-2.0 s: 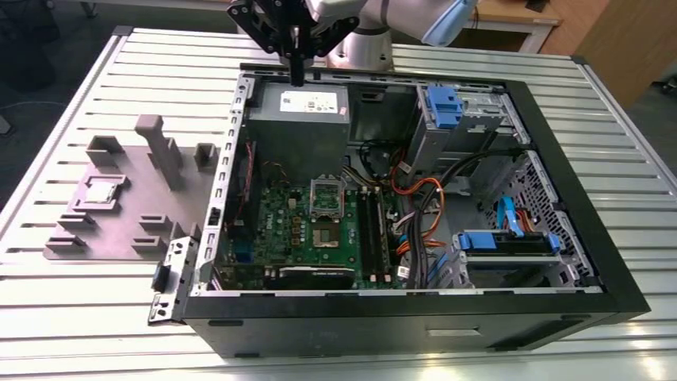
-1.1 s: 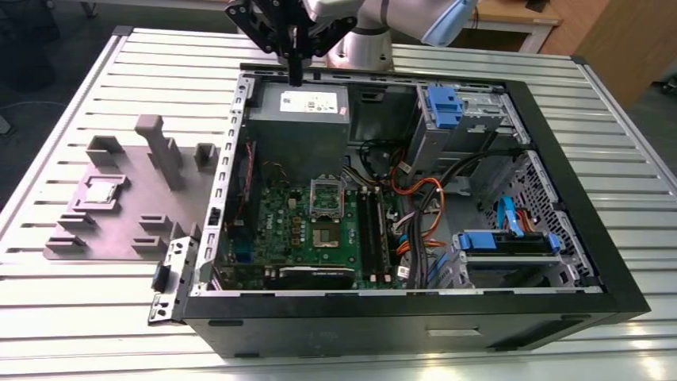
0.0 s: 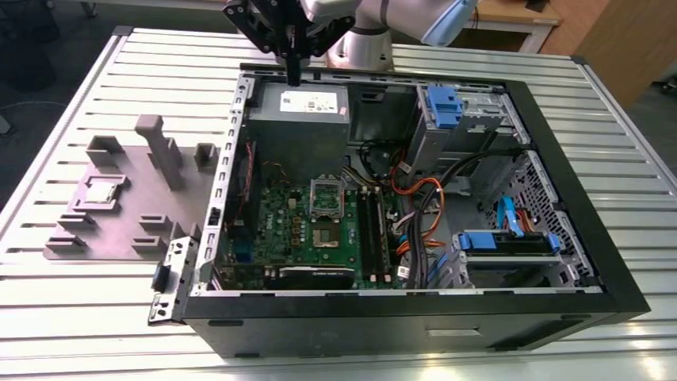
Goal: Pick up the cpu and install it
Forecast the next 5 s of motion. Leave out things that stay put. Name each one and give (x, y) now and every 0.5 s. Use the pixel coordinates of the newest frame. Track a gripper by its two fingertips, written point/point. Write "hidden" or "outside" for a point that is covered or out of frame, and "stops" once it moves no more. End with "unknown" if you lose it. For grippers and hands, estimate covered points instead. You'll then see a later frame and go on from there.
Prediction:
gripper: (296, 85)/(295, 85) (294, 85)/(294, 85) (292, 85)/(292, 85) (292, 85)/(291, 85) (291, 85)/(291, 85) (289, 85)/(289, 85) (287, 85)/(287, 85) (285, 85)/(284, 85) stops

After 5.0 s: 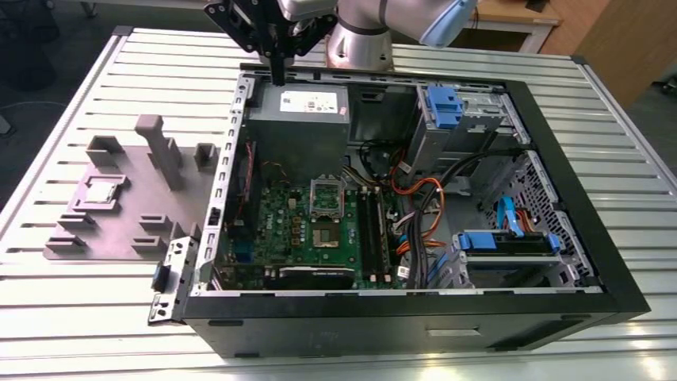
gripper: (281, 85)/(280, 85) (279, 85)/(279, 85) (278, 85)/(277, 85) (276, 85)/(276, 85) (275, 85)/(274, 85) (273, 85)/(273, 85) (272, 85)/(271, 85) (271, 85)/(270, 85) stops

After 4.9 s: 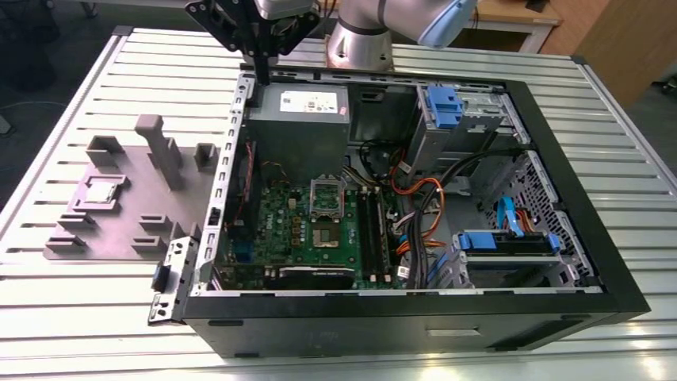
gripper: (266, 85)/(266, 85) (265, 85)/(264, 85) (264, 85)/(264, 85) (262, 85)/(262, 85) (260, 85)/(259, 85) (259, 85)/(259, 85) (258, 85)/(257, 85) (255, 85)/(255, 85) (252, 85)/(251, 85) stops

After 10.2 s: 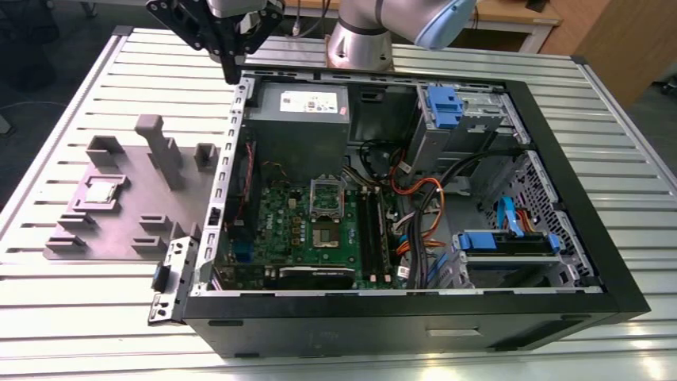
gripper: (236, 85)/(235, 85) (233, 85)/(232, 85) (231, 85)/(231, 85) (228, 85)/(227, 85) (226, 85)/(226, 85) (224, 85)/(224, 85) (223, 85)/(223, 85) (220, 85)/(219, 85) (214, 85)/(213, 85) (208, 85)/(207, 85) (205, 85)/(204, 85)

